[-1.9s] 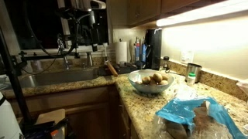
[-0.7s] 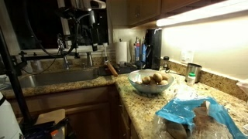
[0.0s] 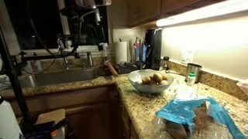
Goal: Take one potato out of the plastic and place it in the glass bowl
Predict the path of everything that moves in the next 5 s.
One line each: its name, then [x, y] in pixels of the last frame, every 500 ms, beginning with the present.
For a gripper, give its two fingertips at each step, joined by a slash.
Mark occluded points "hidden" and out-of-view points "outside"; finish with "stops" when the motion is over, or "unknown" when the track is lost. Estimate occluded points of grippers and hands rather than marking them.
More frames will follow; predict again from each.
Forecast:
gripper: [101, 50]/[94, 45] [111, 47]/[106, 43] [115, 47]/[115, 44] [116, 47]/[115, 45] [124, 47]/[124, 44] [131, 54]/[134, 51] [155, 60]/[155, 56] [172, 72]/[169, 62] [171, 76]/[169, 65] [170, 97]/[169, 83] [167, 106]/[169, 94]

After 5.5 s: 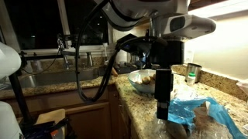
gripper: [162, 117]/[165, 105] [163, 132]/[165, 118] outside/[166, 124] outside/[167, 126] outside/[171, 124] outside/[169, 124] outside/[169, 125] outside/[170, 124] outside/[169, 121] outside/[177, 121] outside/[181, 123]

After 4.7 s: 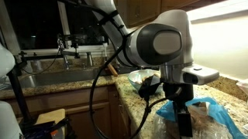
brown potato: [176, 130] [176, 130] [176, 130] [176, 130] [178, 131] [180, 130] [183, 129] stops
gripper: outside/[179, 123] outside/[180, 123] outside/[179, 122] outside/[179, 122] outside/[181, 122] outside/[183, 123] [182, 137]/[185, 118] [180, 133]/[183, 114] [179, 133]/[181, 115] [178, 136]/[181, 117] [178, 137]/[181, 118]

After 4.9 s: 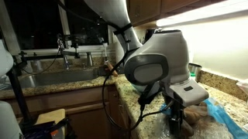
brown potato: [183, 129] [183, 129] [183, 128] [184, 128] [187, 122] [191, 109] [188, 91] [183, 72] [175, 61] [169, 59] [164, 62]
gripper: [178, 137]/[181, 118] [178, 136]/[180, 121] [179, 135]/[180, 123] [180, 135]/[181, 122] [186, 130]/[185, 117] [193, 115]/[189, 103] [191, 97]/[185, 87] [189, 75]/[180, 70] [180, 62]/[170, 59] [175, 61]/[166, 58] [169, 62]/[161, 60]

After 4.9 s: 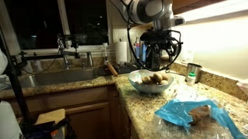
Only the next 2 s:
brown potato: [165, 62] [160, 64] [153, 67] [149, 70] [139, 77]
gripper: [170, 62]/[162, 60] [164, 66]/[156, 64] [157, 69]/[149, 67] [155, 71]/[148, 69] [161, 70]/[149, 66]

